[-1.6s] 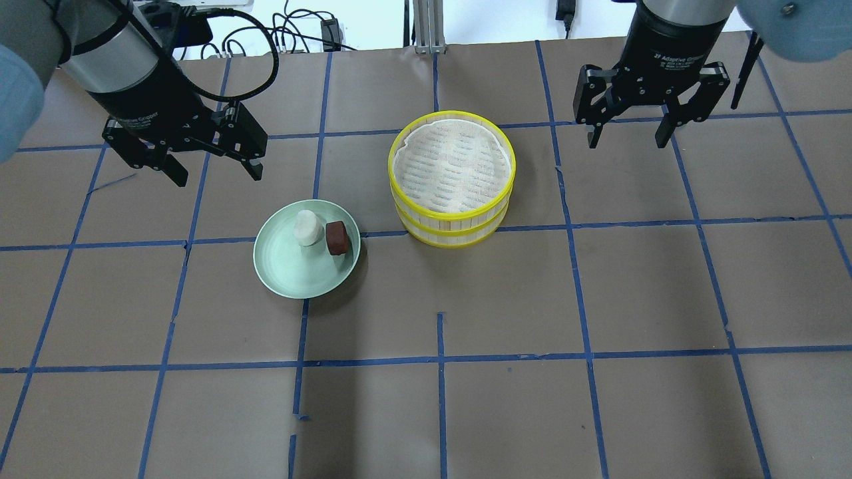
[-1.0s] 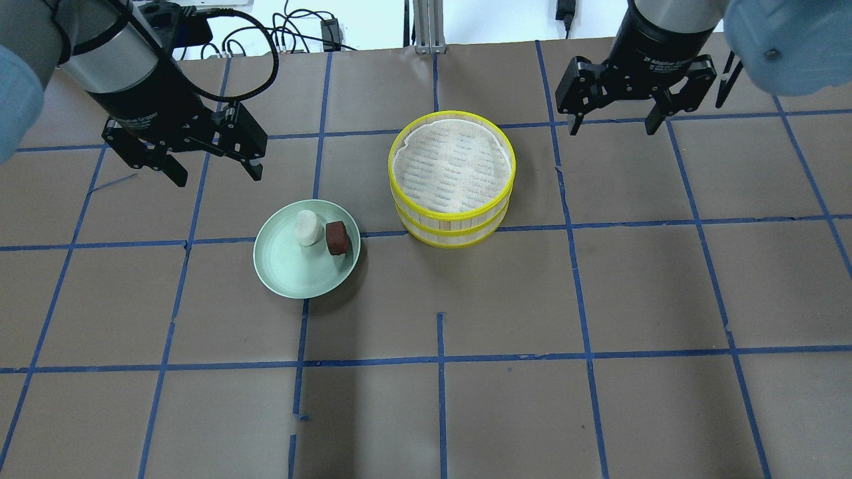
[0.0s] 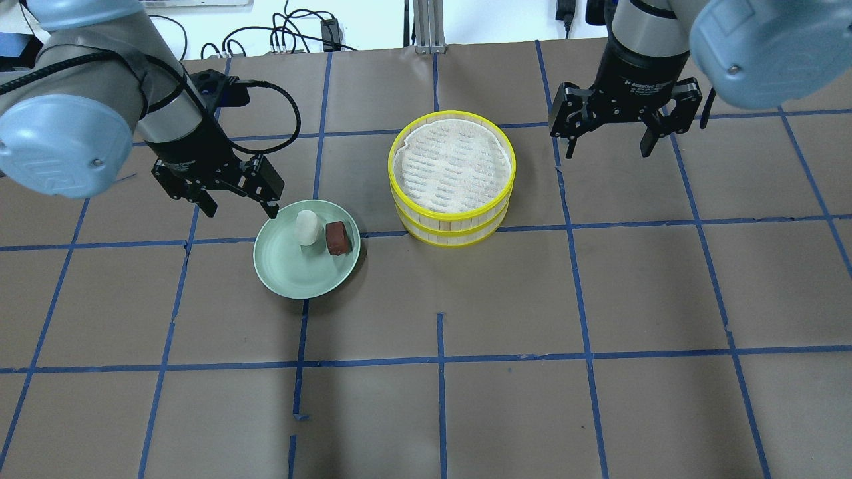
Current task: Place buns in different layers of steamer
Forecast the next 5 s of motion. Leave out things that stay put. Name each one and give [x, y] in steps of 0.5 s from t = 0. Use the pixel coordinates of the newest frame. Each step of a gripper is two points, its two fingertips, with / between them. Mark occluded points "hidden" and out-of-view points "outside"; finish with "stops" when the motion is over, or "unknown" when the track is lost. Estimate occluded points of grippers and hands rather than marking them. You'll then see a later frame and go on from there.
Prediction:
white bun: [307, 228] [307, 228] [307, 228] [307, 230] [306, 228] [317, 205] [350, 181] [378, 174] [399, 179] [416, 185] [414, 190]
yellow steamer layer with white liner: [451, 172] [451, 172] [451, 172] [451, 172] [453, 171] [459, 168] [486, 155] [531, 143] [558, 146] [572, 152] [572, 154]
robot's left gripper: [217, 213]/[274, 214] [244, 220]/[295, 220] [264, 233]/[310, 230] [275, 230]/[317, 226] [296, 232]/[308, 230] [306, 205]/[309, 205] [354, 175]/[356, 174] [374, 173]/[377, 172] [425, 170]/[428, 169] [421, 180]/[449, 168] [410, 180]/[456, 160]
robot's right gripper: [569, 151]/[638, 150] [535, 137]/[589, 135] [520, 147]/[567, 145] [500, 159]/[544, 157] [502, 160]/[541, 158] [519, 163]/[524, 163] [535, 152]/[539, 152] [602, 137]/[607, 137] [632, 143]/[636, 143] stops

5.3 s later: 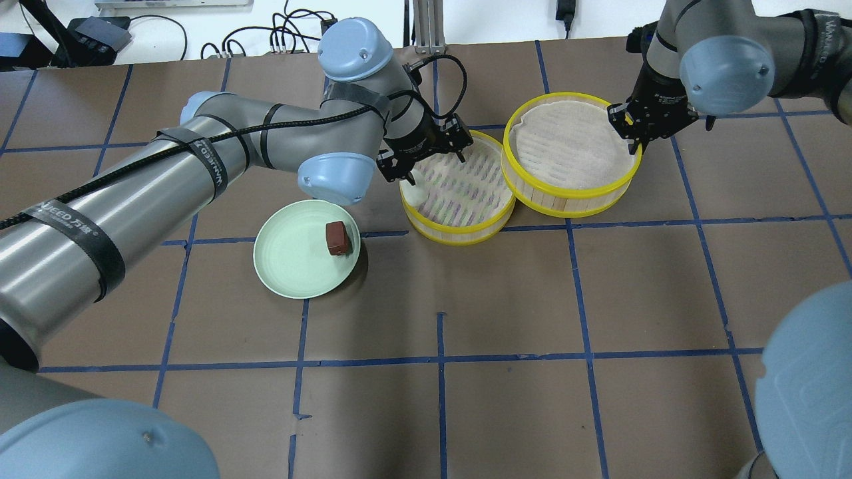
brown bun: [338, 238] [338, 238] [338, 238] [338, 238] [341, 237] [347, 213] [353, 187] [360, 165] [369, 160] [370, 164] [371, 169]
yellow steamer layer with white liner: [571, 154] [558, 154] [544, 154] [491, 153] [468, 157] [464, 160] [461, 164] stops
robot's left gripper: [415, 180]/[460, 159] [409, 177]/[456, 161] [335, 193]/[382, 189] [315, 238]/[359, 234] [328, 237]/[351, 234] [334, 199]/[339, 198] [341, 176]/[347, 175] [357, 162]/[362, 161] [366, 156]/[370, 155] [366, 159]/[370, 158] [367, 164]/[371, 163]
robot's right gripper: [632, 149]/[637, 149] [631, 151]/[636, 151] [608, 154]/[613, 155] [556, 158]/[560, 158] [528, 164]/[533, 165] [522, 172]/[526, 172] stops

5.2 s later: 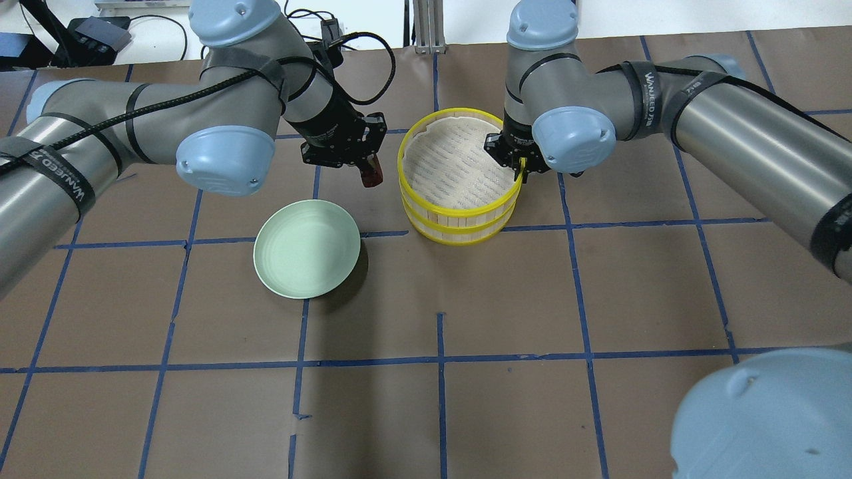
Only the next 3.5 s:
brown bun: [371, 170] [381, 168] [422, 159] [440, 164] [456, 169] stops
robot's left gripper: [367, 168]/[371, 167] [378, 164]/[381, 162] [420, 157]/[424, 153] [414, 166]/[448, 134] [398, 156]/[442, 123] [305, 149]/[359, 135] [200, 185]/[263, 172] [183, 192]/[249, 182]
robot's right gripper: [519, 177]/[524, 178] [516, 162]/[550, 166] [554, 121]/[615, 125] [596, 115]/[670, 117] [588, 128]/[659, 128] [582, 134]/[653, 130] stops

